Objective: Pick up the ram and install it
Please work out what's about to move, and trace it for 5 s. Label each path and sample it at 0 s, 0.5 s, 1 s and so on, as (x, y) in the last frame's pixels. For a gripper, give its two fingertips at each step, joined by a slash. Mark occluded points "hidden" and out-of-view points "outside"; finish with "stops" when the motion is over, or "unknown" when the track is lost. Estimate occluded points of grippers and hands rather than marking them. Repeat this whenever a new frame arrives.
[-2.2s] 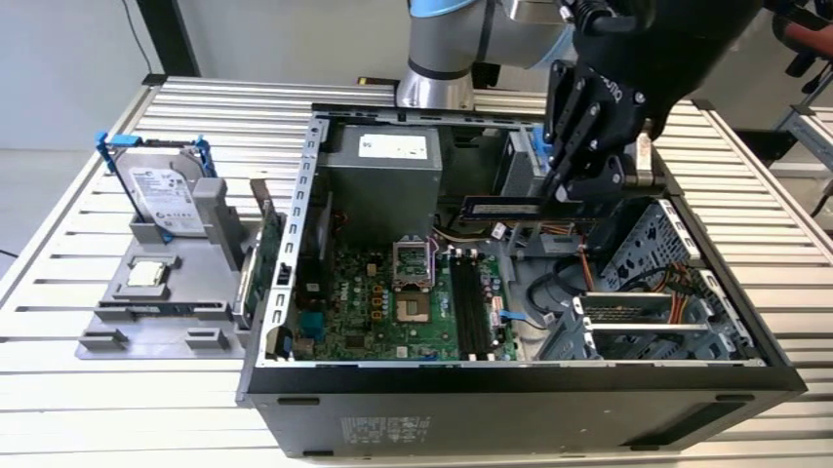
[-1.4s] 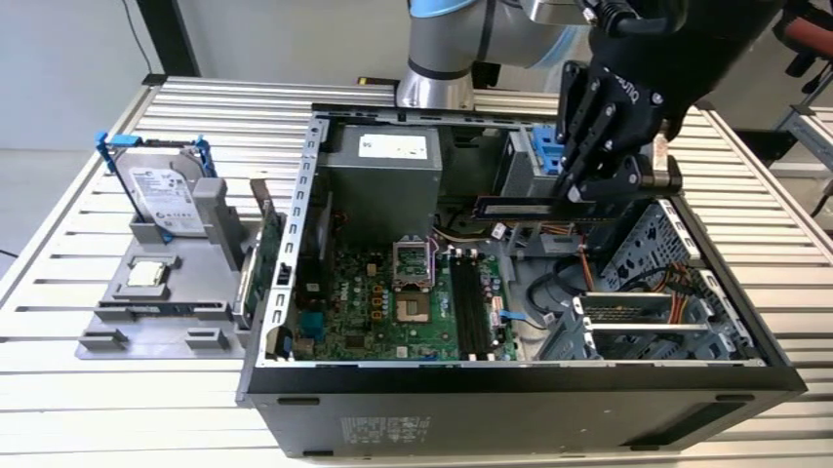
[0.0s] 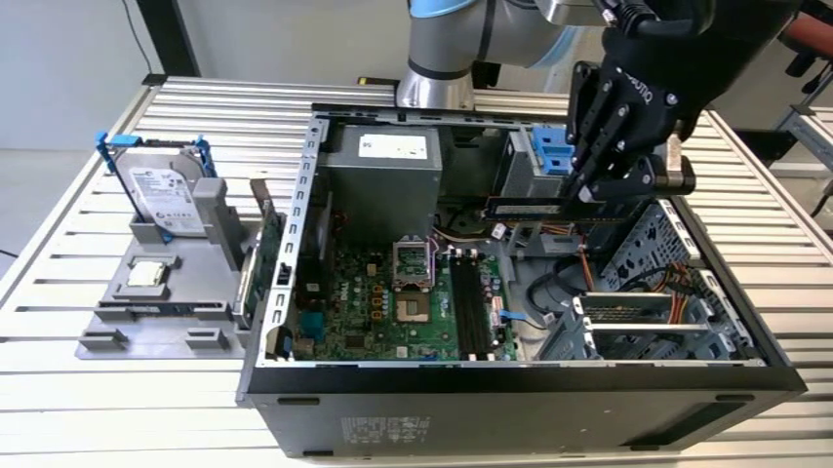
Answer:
blue RAM stick: (564, 209) (560, 198) (557, 191) (556, 189) (554, 186) (554, 185) (551, 180) (548, 172) (545, 163) (542, 155) (539, 151)
gripper: (568, 208)/(568, 208) (564, 198)/(564, 198) (561, 188)/(561, 188) (558, 186)/(558, 186) (559, 184)/(559, 184) (556, 184)/(556, 184) (555, 182)/(555, 182) (551, 171)/(551, 171) (547, 163)/(547, 163) (544, 155)/(544, 155) (542, 150)/(542, 150)

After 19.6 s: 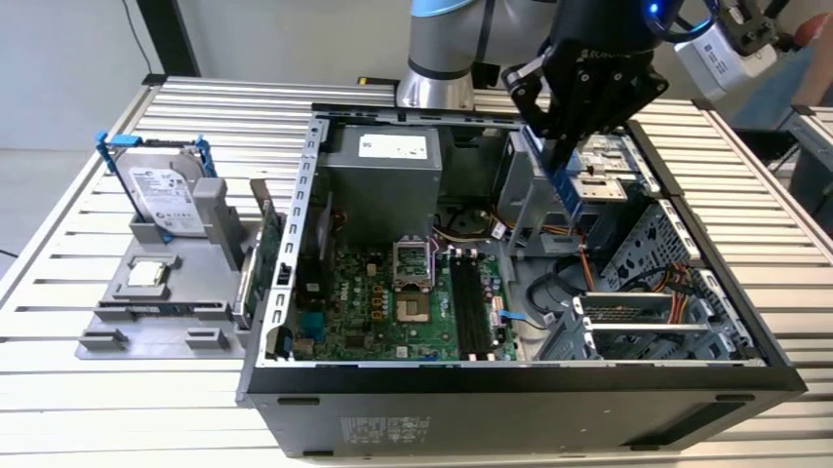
blue RAM stick: (551, 170) (548, 174) (546, 178) (544, 181) (542, 183) (540, 187) (538, 191) (537, 193) stops
gripper: (551, 165)/(551, 165) (548, 169)/(548, 169) (545, 172)/(545, 172) (544, 175)/(544, 175) (543, 178)/(543, 178) (541, 182)/(541, 182) (538, 186)/(538, 186) (537, 188)/(537, 188) stops

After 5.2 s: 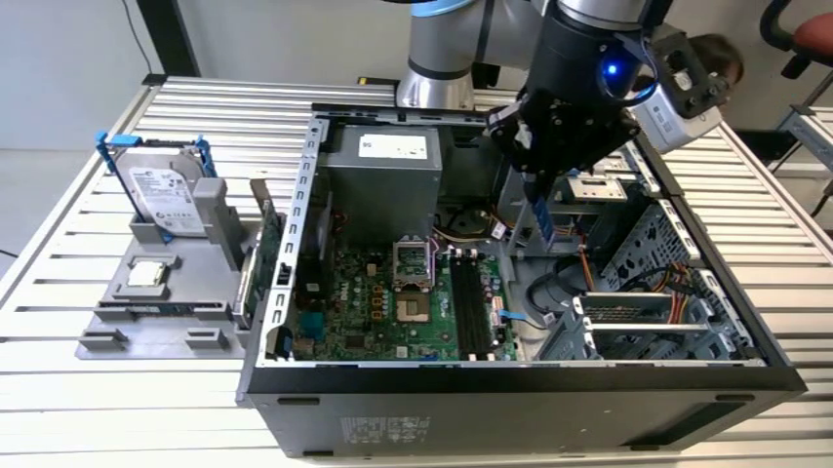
blue RAM stick: (534, 199) (531, 205) (528, 210) (523, 216) (515, 224) (514, 227) (512, 231) (510, 236) (508, 241) (506, 247) (504, 252)
gripper: (534, 195)/(534, 195) (532, 201)/(532, 201) (530, 205)/(530, 205) (522, 211)/(522, 211) (514, 216)/(514, 216) (510, 222)/(510, 222) (510, 223)/(510, 223) (508, 227)/(508, 227) (506, 233)/(506, 233) (504, 239)/(504, 239) (502, 245)/(502, 245)

